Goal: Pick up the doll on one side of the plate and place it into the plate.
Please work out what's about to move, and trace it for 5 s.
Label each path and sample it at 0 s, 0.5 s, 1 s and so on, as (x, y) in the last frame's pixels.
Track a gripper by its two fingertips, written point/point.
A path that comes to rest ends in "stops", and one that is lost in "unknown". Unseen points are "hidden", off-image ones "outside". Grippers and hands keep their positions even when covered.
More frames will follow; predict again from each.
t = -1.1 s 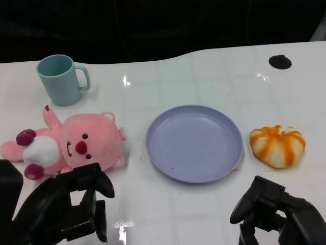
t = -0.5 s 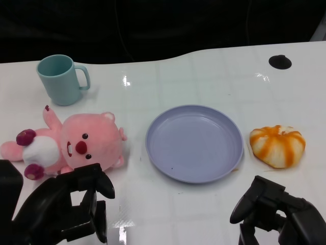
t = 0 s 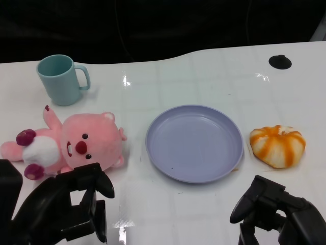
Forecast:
pink plush doll: (69, 144) (69, 144) (69, 144) (69, 144) (69, 144) (69, 144) (70, 141) (72, 139) (78, 133) (100, 120) (145, 111)
left gripper: (92, 189)/(113, 197) (91, 169)/(119, 166) (99, 160)/(112, 120) (85, 162)/(96, 119) (71, 164)/(79, 118) (57, 166)/(63, 117) (57, 160)/(63, 121) (58, 155)/(64, 123) (65, 146)/(72, 114) (88, 133)/(93, 101) (131, 127)/(140, 93)
right gripper: (241, 224)/(231, 222) (241, 223)/(231, 221) (241, 223)/(232, 222) (242, 223)/(232, 222) (242, 223)/(232, 222) (242, 223)/(233, 222) (241, 224)/(231, 222) (238, 224)/(229, 222) (235, 221)/(226, 219) (236, 221)/(227, 219) (238, 225)/(228, 223)

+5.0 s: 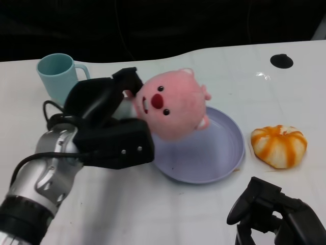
pink plush doll: (145, 111) (178, 121) (186, 133) (188, 136) (188, 138) stops
left gripper: (131, 127)/(140, 93) (165, 134)/(173, 102) (174, 143)/(185, 109) (172, 142)/(182, 104) (166, 140)/(176, 96) (155, 138)/(168, 96) (124, 146)/(150, 134) (105, 177)/(128, 182) (100, 190)/(118, 194) (98, 194)/(114, 197) (98, 194)/(115, 198)

